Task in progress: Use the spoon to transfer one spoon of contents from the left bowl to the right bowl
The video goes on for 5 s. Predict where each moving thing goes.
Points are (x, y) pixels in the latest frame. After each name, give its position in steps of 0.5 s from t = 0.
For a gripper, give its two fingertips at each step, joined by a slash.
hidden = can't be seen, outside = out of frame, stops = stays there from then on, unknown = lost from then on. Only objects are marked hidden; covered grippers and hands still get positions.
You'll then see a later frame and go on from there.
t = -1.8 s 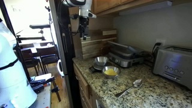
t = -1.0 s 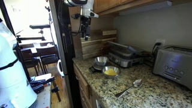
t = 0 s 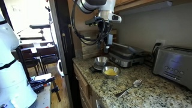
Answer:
metal spoon: (130, 88) (130, 88) (130, 88) (130, 88) (130, 88) (130, 88) (130, 88) (130, 88) (130, 88) (131, 88) (130, 84)
black robot gripper: (99, 49)/(106, 53) (106, 55)/(116, 59) (113, 60)/(125, 64) (120, 65)/(134, 70) (123, 71)/(137, 77) (125, 77)/(140, 84) (127, 82)/(142, 90) (128, 85)/(140, 93) (132, 87)/(137, 90) (133, 87)/(135, 89) (132, 83)/(134, 84)

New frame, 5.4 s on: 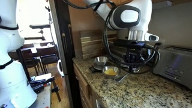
metal spoon: (129, 74) (124, 71) (119, 68) (115, 65) (115, 66) (115, 66) (115, 68) (115, 70) (115, 70) (115, 71) (115, 72)
black robot gripper: (131, 72)/(132, 73) (125, 69)/(126, 70) (119, 67)/(121, 67) (114, 64)/(115, 65) (114, 65)/(115, 66) (114, 67)/(115, 67) (114, 68)/(115, 69) (114, 71)/(115, 72) (114, 71)/(115, 72) stops

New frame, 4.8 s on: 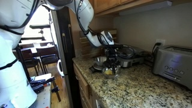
metal spoon: (115, 71) (115, 72) (116, 73) (116, 74) (117, 74) (116, 71) (115, 65) (113, 60) (110, 58) (109, 55) (107, 54)
steel bowl of yellow grains: (111, 72) (113, 72) (114, 72) stops
black robot gripper: (113, 72)/(115, 73) (113, 73)/(115, 73) (115, 74)/(116, 74) (116, 74)/(117, 74) (116, 74)/(117, 74) (115, 70)/(117, 70) (114, 64)/(115, 64) (111, 59)/(113, 59) (109, 57)/(110, 57) (107, 55)/(108, 56) (106, 54)/(107, 54)

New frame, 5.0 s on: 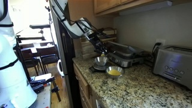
metal spoon: (107, 54) (108, 53) (109, 53) (110, 53) (111, 55) (113, 57) (116, 59) (120, 67) (124, 77) (126, 84) (128, 87)
black robot gripper: (106, 54)/(107, 54) (107, 53)/(108, 53) (108, 52)/(109, 52) (110, 52)/(111, 53) (111, 54)/(112, 55) (112, 55)/(114, 56) (117, 56)/(119, 57) (122, 64)/(123, 65) (125, 75)/(127, 76) (128, 82)/(130, 83) (130, 84)/(132, 86)

